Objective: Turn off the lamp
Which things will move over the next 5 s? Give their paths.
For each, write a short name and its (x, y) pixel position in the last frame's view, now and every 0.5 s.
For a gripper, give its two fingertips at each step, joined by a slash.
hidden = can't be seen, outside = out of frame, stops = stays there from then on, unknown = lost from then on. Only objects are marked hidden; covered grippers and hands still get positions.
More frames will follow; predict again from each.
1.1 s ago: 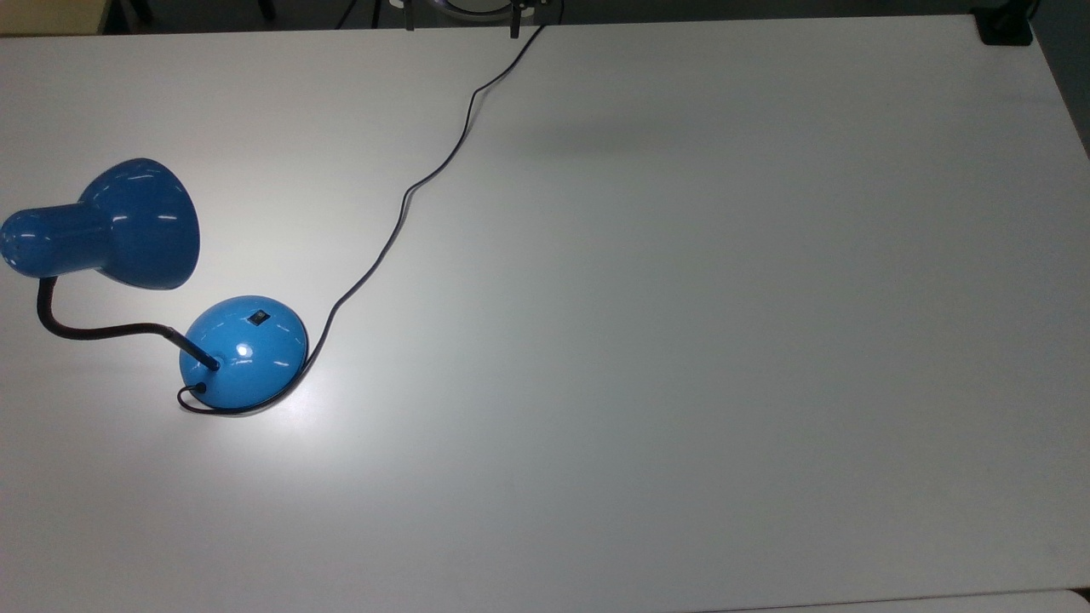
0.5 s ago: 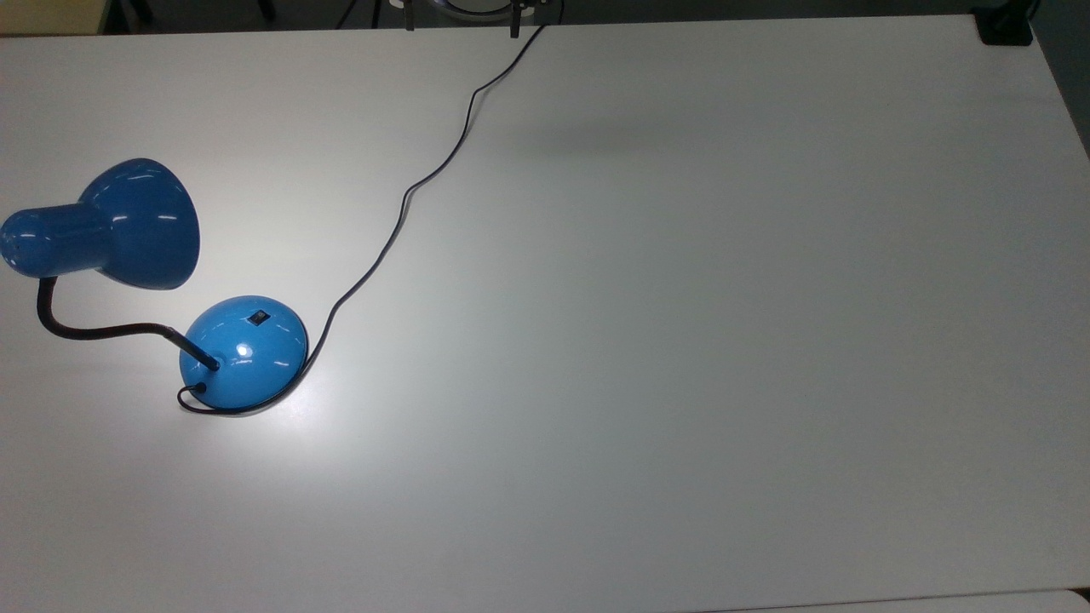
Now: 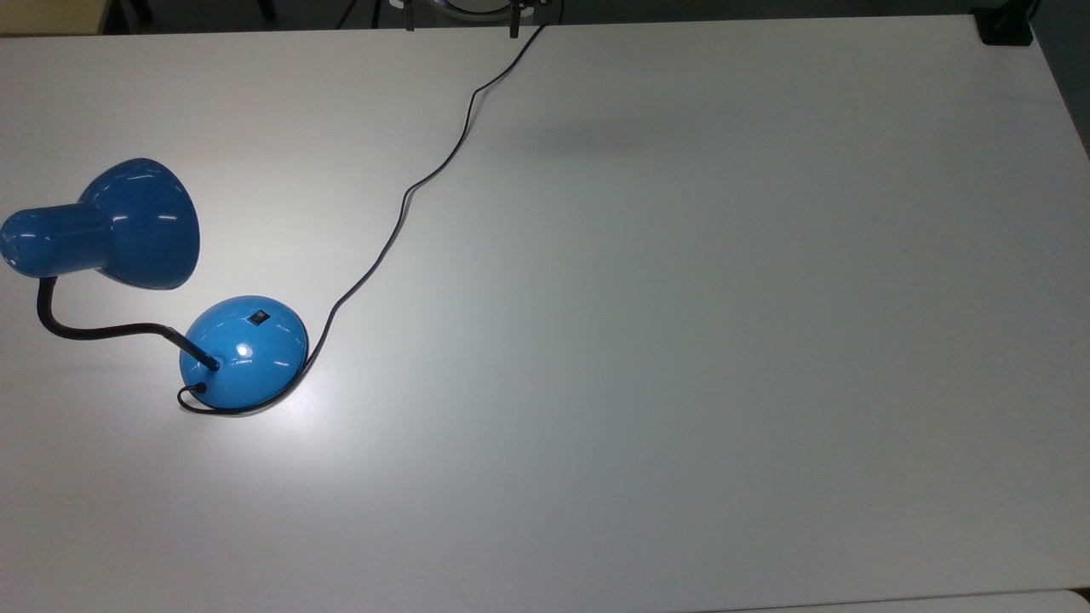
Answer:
black robot gripper: (410, 29)/(514, 36) (442, 37)/(482, 39) (410, 55)/(419, 56) (332, 98)/(340, 100) (277, 179)/(284, 183) (264, 252)/(271, 255) (264, 290)/(272, 292) (261, 313)/(269, 315) (259, 315)/(268, 316) (259, 315)/(267, 317) (305, 292)/(314, 294)

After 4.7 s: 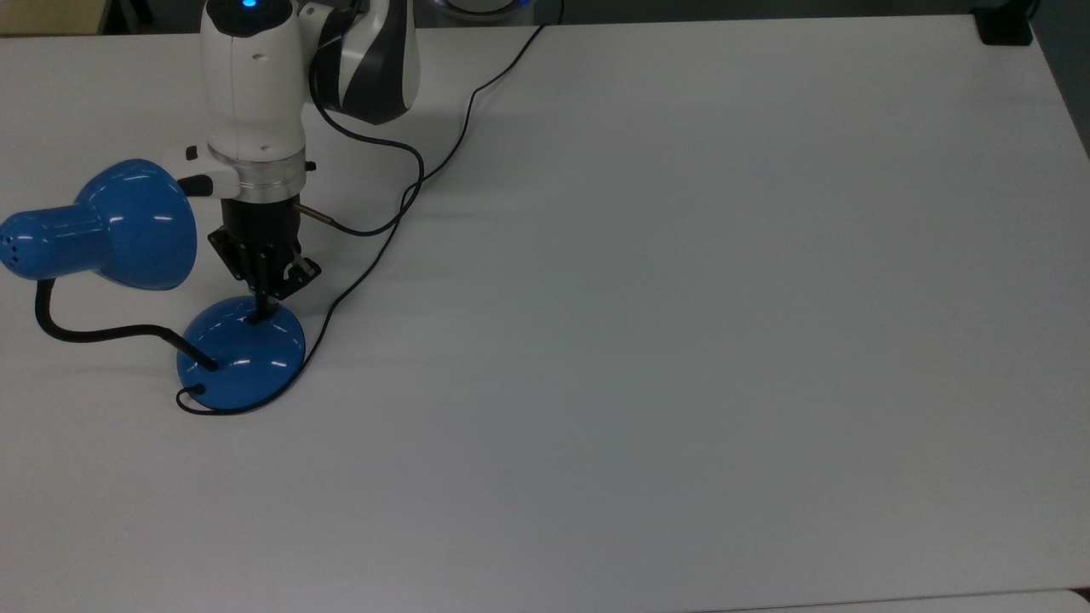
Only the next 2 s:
black robot gripper: (259, 315)/(267, 317) (326, 281)/(335, 283) (395, 246)/(403, 249) (445, 170)/(455, 172) (428, 81)/(472, 86)

